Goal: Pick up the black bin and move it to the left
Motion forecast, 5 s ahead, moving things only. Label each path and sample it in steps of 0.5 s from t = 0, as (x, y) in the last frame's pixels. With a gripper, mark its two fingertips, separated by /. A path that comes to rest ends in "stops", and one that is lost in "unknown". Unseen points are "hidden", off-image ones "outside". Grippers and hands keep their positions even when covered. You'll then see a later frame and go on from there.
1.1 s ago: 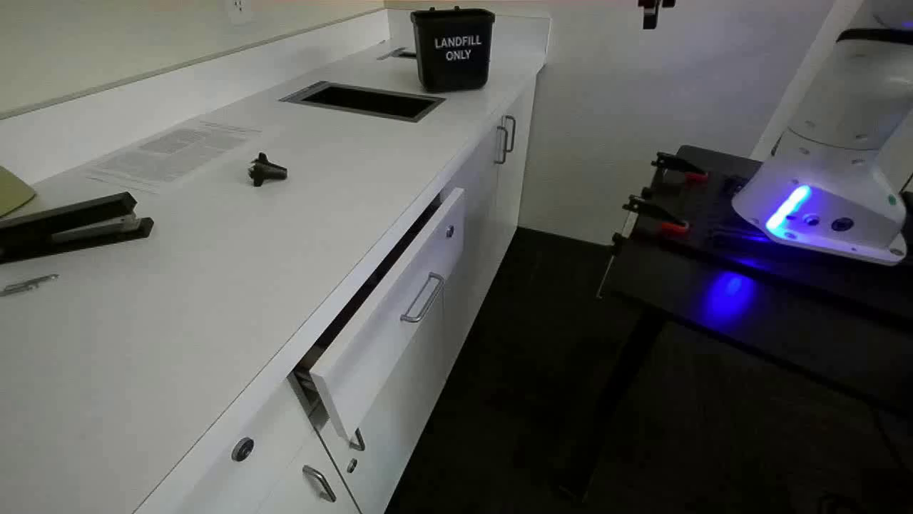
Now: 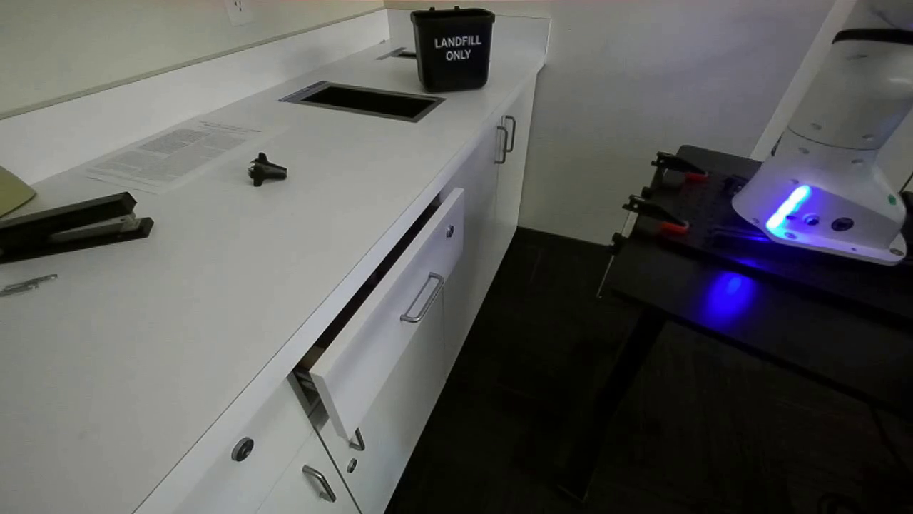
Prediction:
black landfill bin: (454, 50) (454, 50) (454, 50) (454, 50) (454, 50) (454, 50) (454, 50) (450, 46) (441, 31) (431, 12) (418, 3)
robot gripper: outside outside outside (492, 1)/(502, 0) (489, 4)/(495, 0) (473, 15)/(475, 3) (461, 37)/(462, 23) (456, 40)/(455, 34) outside outside outside

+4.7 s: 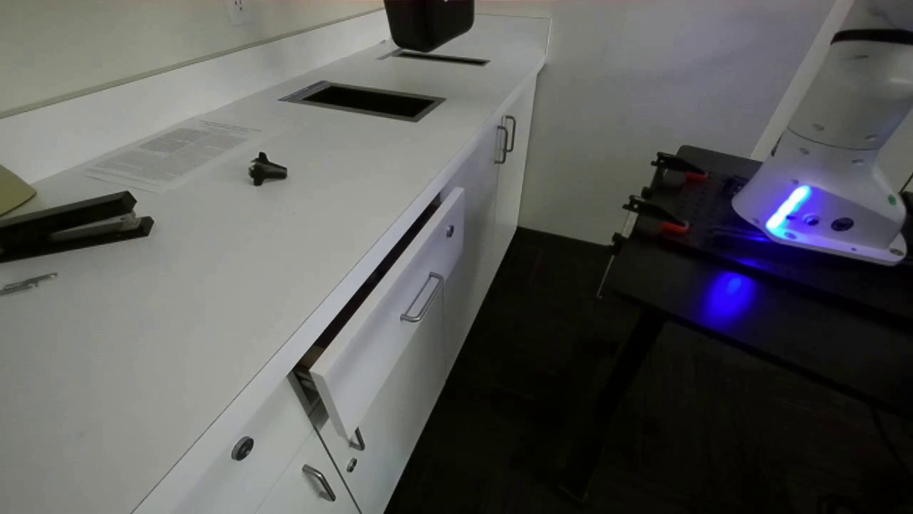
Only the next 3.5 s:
black landfill bin: (428, 6) (414, 2) (381, 17) (343, 35) (305, 54) (304, 81) (307, 94) (307, 94)
robot gripper: outside outside outside outside (349, 39)/(344, 37) (347, 72)/(341, 71) (347, 83)/(332, 76) (343, 48)/(304, 34)

